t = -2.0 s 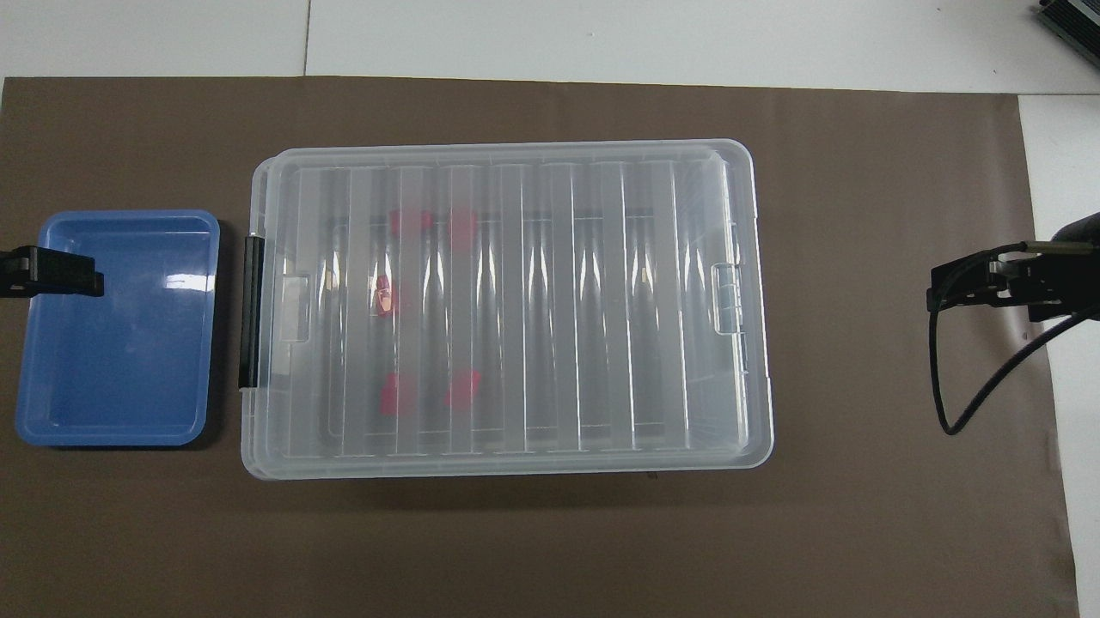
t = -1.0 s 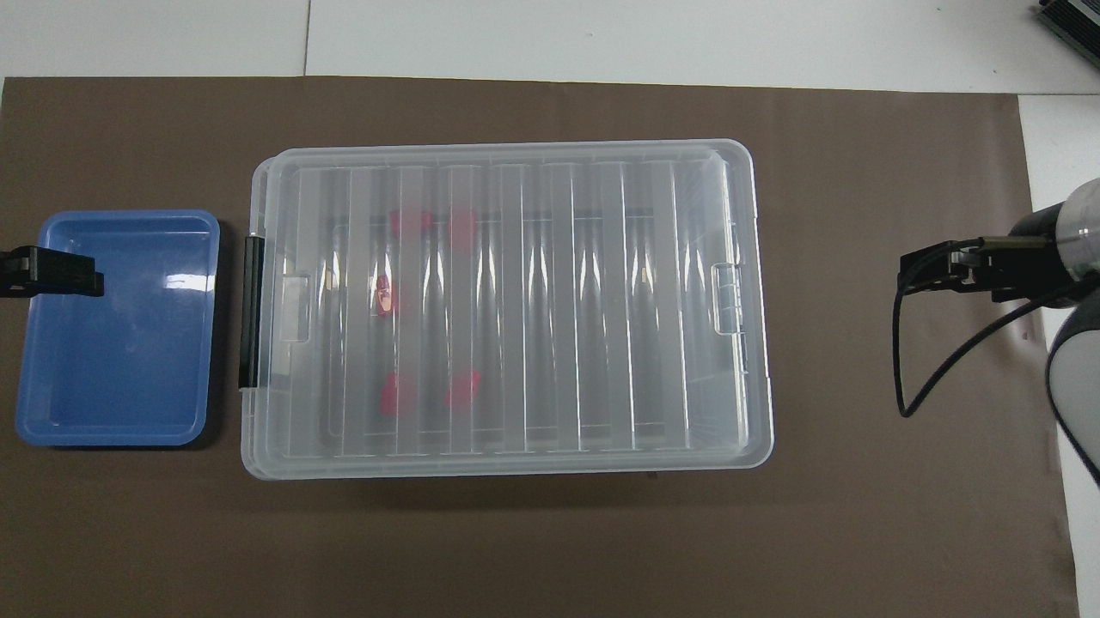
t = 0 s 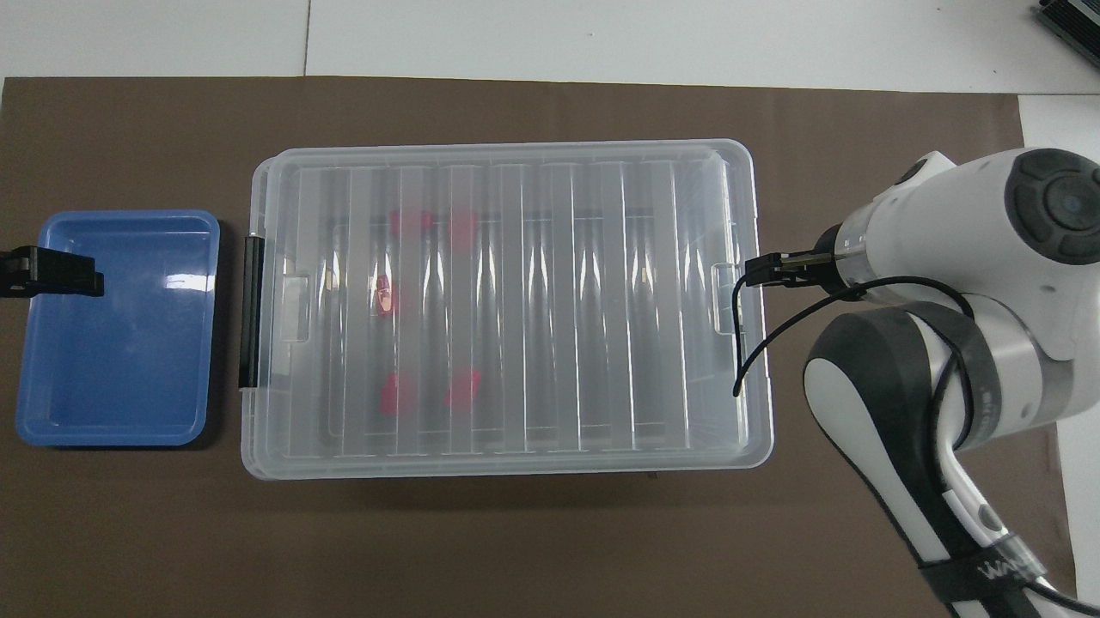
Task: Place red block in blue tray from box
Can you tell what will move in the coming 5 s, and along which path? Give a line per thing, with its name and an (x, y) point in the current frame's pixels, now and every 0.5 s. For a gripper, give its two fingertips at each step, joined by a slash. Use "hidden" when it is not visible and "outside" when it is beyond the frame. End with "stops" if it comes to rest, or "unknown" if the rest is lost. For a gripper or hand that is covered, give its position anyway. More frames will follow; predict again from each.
clear plastic box lid: (511, 307) (511, 307) (527, 306) (602, 306) (662, 304) (692, 304) (703, 304) stops
robot's left gripper: (92, 283)/outside (100, 283)/(1, 290) (104, 282)/(5, 289) (134, 250)/(40, 278) (278, 235)/(200, 271) (359, 242)/(294, 273) (386, 236)/(329, 264) (408, 256)/(350, 277) (405, 271)/(346, 290) (412, 295)/(353, 310) (425, 308)/(367, 321)
robot's right gripper: (835, 273)/(762, 276) (808, 275)/(739, 278) (826, 277)/(757, 278) (898, 285)/(829, 285) (972, 290)/(902, 291) (995, 294)/(924, 293) (1006, 296)/(935, 294) (1014, 294)/(942, 291) (995, 281)/(917, 277) (1016, 271)/(926, 260) (1068, 259)/(968, 245)

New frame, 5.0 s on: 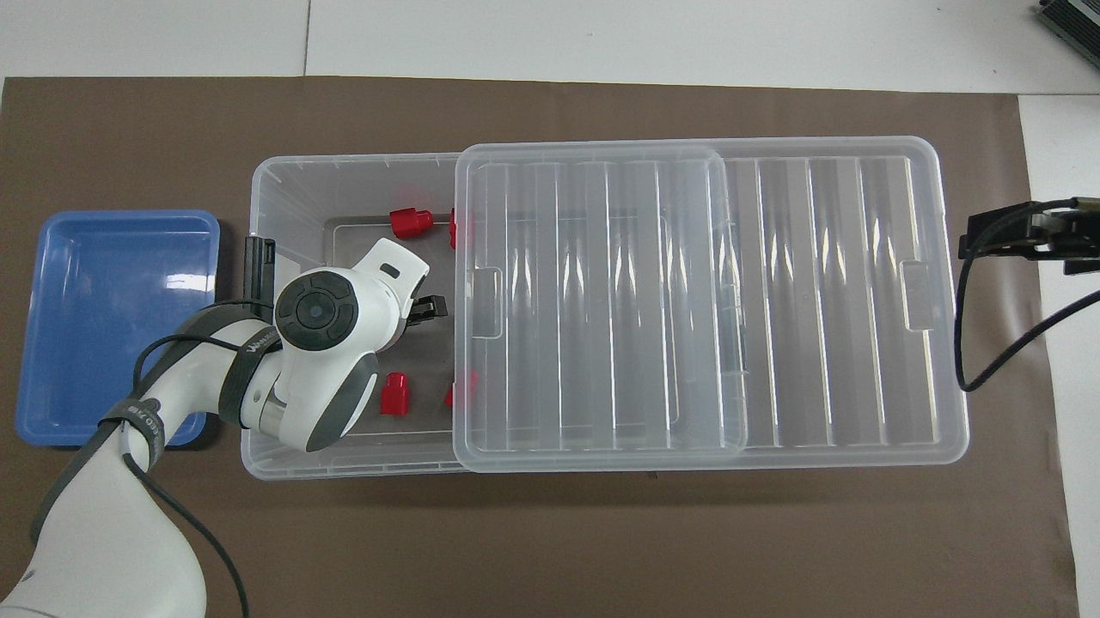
red block: hidden hidden hidden hidden hidden hidden (229, 239) (111, 243) (77, 241) (120, 258) (113, 264)
robot's left gripper: (426, 309)/(368, 322) (419, 309)/(373, 319) (411, 306)/(381, 312) (406, 302)/(383, 307) (403, 301)/(380, 305) (366, 266)/(340, 271) (280, 259)/(249, 263) (111, 265)/(77, 264) (72, 262)/(40, 260) (132, 276)/(105, 275) (125, 277)/(100, 276)
robot's right gripper: (1067, 262)/(968, 248) (1069, 300)/(968, 285) (1068, 305)/(967, 290) (1066, 310)/(965, 294) (1064, 311)/(963, 296) (1063, 311)/(963, 296) (1067, 312)/(967, 296) (1073, 312)/(972, 295) (1080, 304)/(1003, 290) (1048, 277)/(1047, 277) (1001, 259)/(1000, 259)

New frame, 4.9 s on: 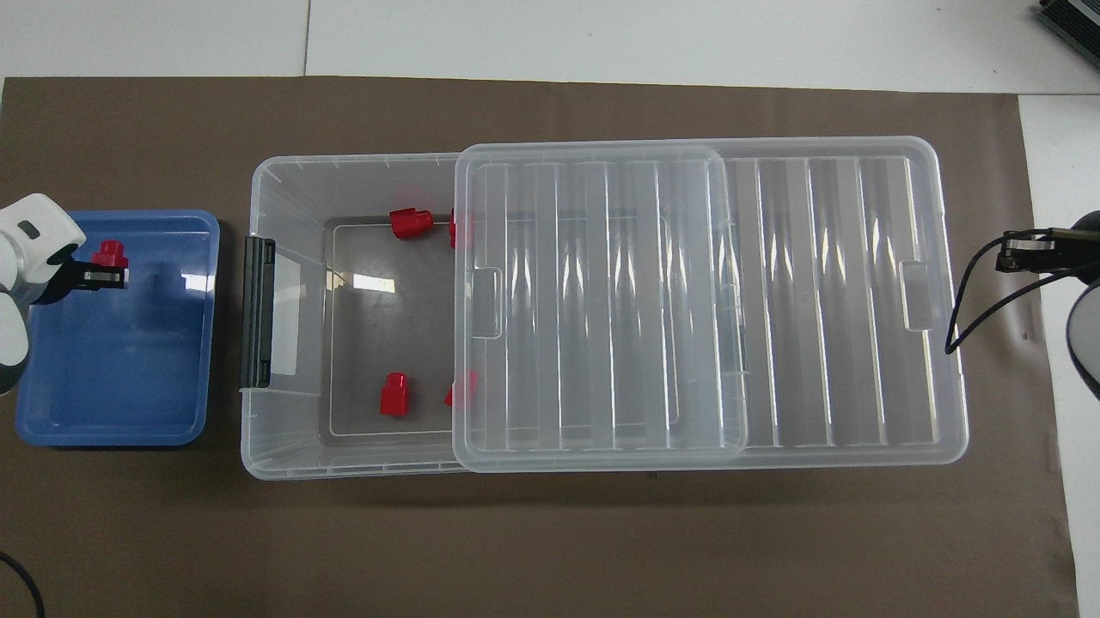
clear plastic box lid: (708, 304) (707, 304) (684, 304) (626, 305) (561, 307) (520, 308) (507, 309) stops
red block: (108, 261) (132, 275) (136, 288) (141, 299) (145, 303) stops
robot's left gripper: (114, 277)/(88, 276) (143, 291)/(120, 292) (147, 310)/(124, 312) (153, 318)/(129, 319) (154, 315)/(130, 317) (157, 319)/(134, 321) (168, 319)/(116, 320) (159, 295)/(93, 295) (139, 251)/(66, 251) (149, 228)/(74, 226) (184, 240)/(98, 244)
robot's right gripper: (1009, 262)/(1009, 262) (964, 267)/(963, 267) (919, 263)/(918, 263) (853, 271)/(853, 271) (818, 283)/(817, 283) (769, 295)/(768, 295) (764, 296)/(763, 296) (807, 288)/(805, 288) (902, 281)/(852, 268) (999, 288)/(908, 264) (1027, 301)/(933, 275)

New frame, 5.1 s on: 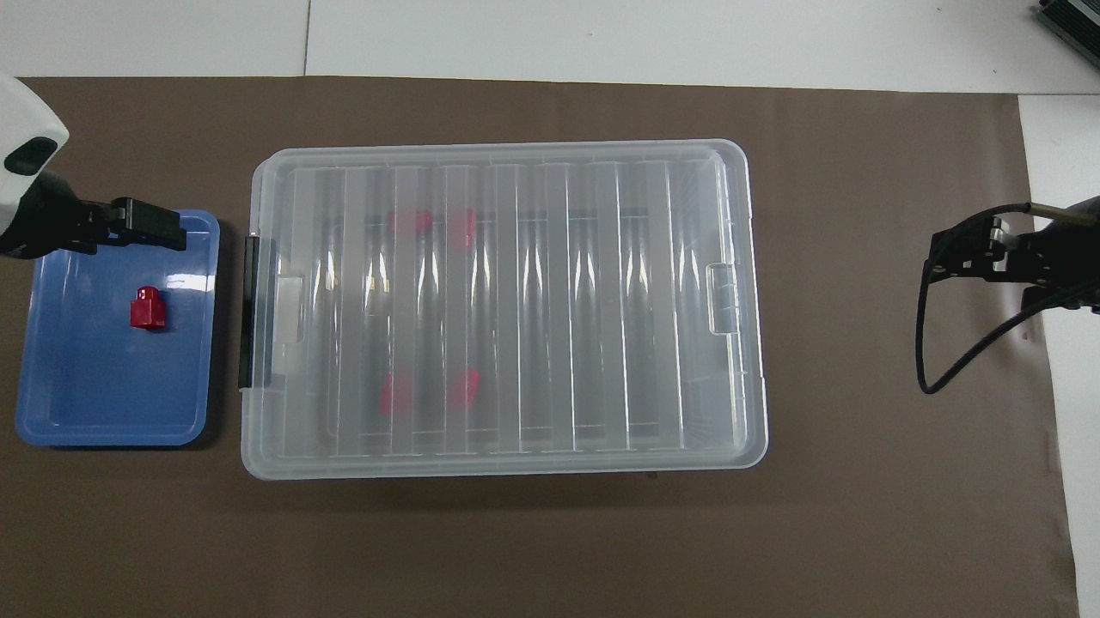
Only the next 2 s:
robot's left gripper: (189, 246)/(103, 250) (173, 274)/(84, 280) (174, 281)/(84, 294) (170, 285)/(80, 290) (182, 287)/(93, 290)

